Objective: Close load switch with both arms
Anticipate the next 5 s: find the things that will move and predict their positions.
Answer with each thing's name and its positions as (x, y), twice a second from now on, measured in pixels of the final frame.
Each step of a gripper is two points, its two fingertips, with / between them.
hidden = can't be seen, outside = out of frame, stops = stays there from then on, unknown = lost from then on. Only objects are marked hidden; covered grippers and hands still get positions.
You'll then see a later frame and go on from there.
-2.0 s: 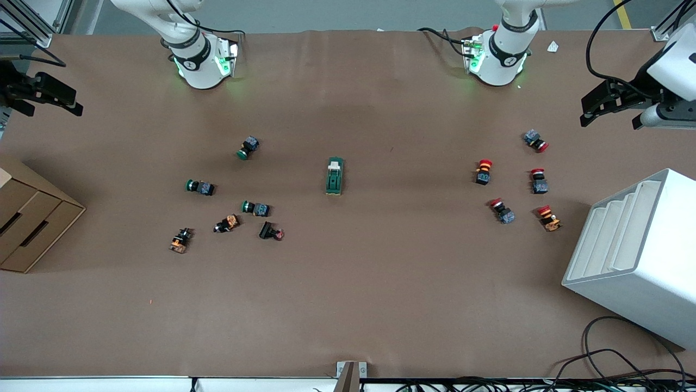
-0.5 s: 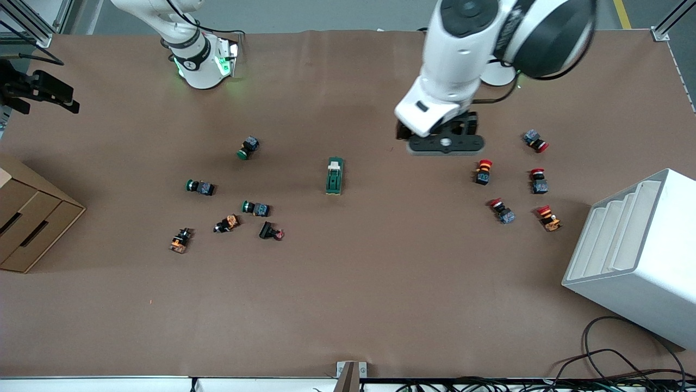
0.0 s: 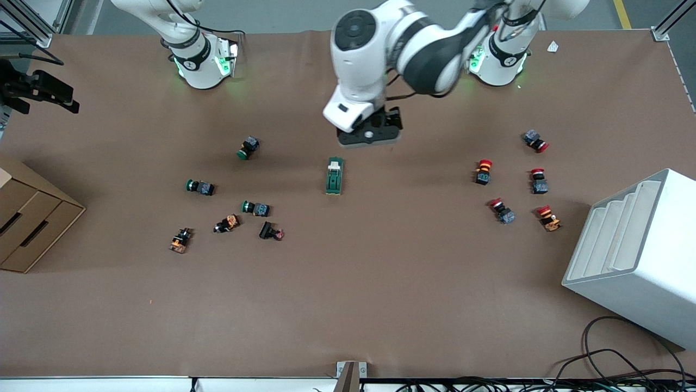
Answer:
robot's left gripper: (352, 141)/(386, 136) (334, 135)/(363, 129) (328, 140)/(354, 134) (321, 144)/(346, 140) (323, 152)/(348, 151) stops
robot's right gripper: (30, 110)/(77, 109) (28, 109)/(75, 108) (29, 109)/(76, 108) (29, 109)/(76, 108) (29, 109)/(76, 108) (49, 137)/(92, 136) (80, 159)/(118, 160) (148, 163)/(181, 173) (227, 166)/(254, 180) (277, 163)/(300, 178) (300, 172)/(319, 187)

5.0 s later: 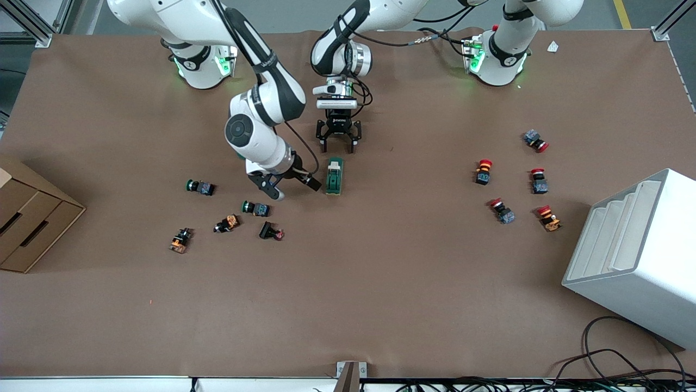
robot's right gripper: (298, 172)/(317, 186) (314, 166)/(333, 181) (327, 161)/(345, 175) (329, 164)/(348, 178) (330, 164)/(349, 178) (330, 165)/(348, 180) (328, 180)/(345, 196) (330, 183)/(347, 200) (332, 187)/(349, 204) (332, 192)/(348, 210) (311, 202)/(329, 220)

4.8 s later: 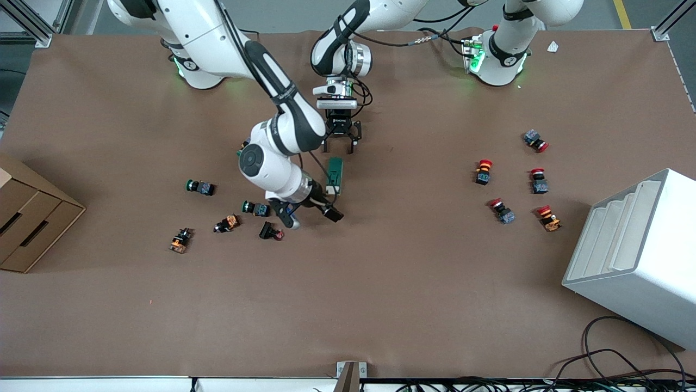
robot's left gripper: (326, 153)/(351, 153) (322, 151)/(347, 148) (306, 146)/(332, 139) (319, 154)/(352, 144) (391, 181)/(429, 168) (485, 187)/(527, 181) (569, 174)/(615, 171) (570, 145)/(616, 143) (562, 130)/(607, 128) stops
robot's right gripper: (324, 198)/(340, 216) (266, 204)/(288, 220) (156, 196)/(186, 204) (89, 187)/(127, 190) (45, 175)/(86, 182) (36, 172)/(77, 177) (46, 170)/(86, 174) (37, 164)/(80, 168) (29, 146)/(72, 150) (34, 130)/(78, 133) (28, 105)/(73, 108)

